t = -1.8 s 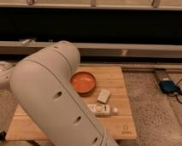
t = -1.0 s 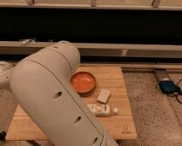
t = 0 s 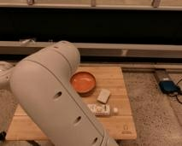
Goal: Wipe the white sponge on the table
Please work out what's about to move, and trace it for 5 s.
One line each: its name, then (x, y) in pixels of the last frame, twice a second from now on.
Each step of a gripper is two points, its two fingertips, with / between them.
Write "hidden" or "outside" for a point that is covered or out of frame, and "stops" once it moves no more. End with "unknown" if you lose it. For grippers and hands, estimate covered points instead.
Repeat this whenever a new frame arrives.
robot's right gripper: (24, 102)/(40, 93) (24, 102)/(40, 93) (23, 102)/(40, 93) (39, 102)/(57, 95) (50, 101)/(68, 96) (61, 100)/(78, 97) (71, 98)/(88, 97) (91, 96)/(107, 98) (104, 94)/(119, 98) (98, 90)/(112, 92) (96, 89)/(110, 91)

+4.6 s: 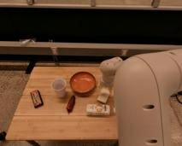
orange bowl: (83, 83) (83, 83) (83, 83) (83, 83) (83, 83) (83, 83) (83, 83) (82, 83) (81, 82) (79, 82) (79, 82)
robot's right gripper: (97, 89)/(111, 91) (96, 89)/(110, 91) (98, 92)/(112, 94) (96, 93)/(110, 95) (98, 94)/(107, 95) (103, 95)/(104, 95) (105, 94)/(106, 95) (104, 92)/(105, 92) (99, 89)/(100, 89) (96, 90)/(97, 90) (96, 92)/(97, 92)

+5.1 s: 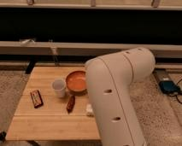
white sponge: hidden hidden (100, 96) (103, 97) (104, 97) hidden hidden hidden hidden hidden hidden
orange bowl: (79, 82) (79, 82) (79, 82) (79, 82) (79, 82) (79, 82) (79, 82) (78, 81) (77, 81) (75, 80) (75, 80)
robot's right gripper: (97, 93)/(98, 93) (97, 93)/(98, 93) (99, 94)/(100, 94) (106, 95)/(107, 96) (106, 95)/(107, 95) (105, 93)/(106, 93) (103, 89)/(104, 90) (100, 87)/(101, 87) (94, 85)/(95, 85) (93, 87)/(94, 87) (95, 89)/(96, 88)

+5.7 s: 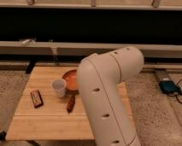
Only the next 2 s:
robot's right gripper: (96, 89)/(97, 89) (101, 91)/(102, 90) (103, 91)/(104, 91) (105, 92)/(106, 93) (106, 93)/(107, 93)

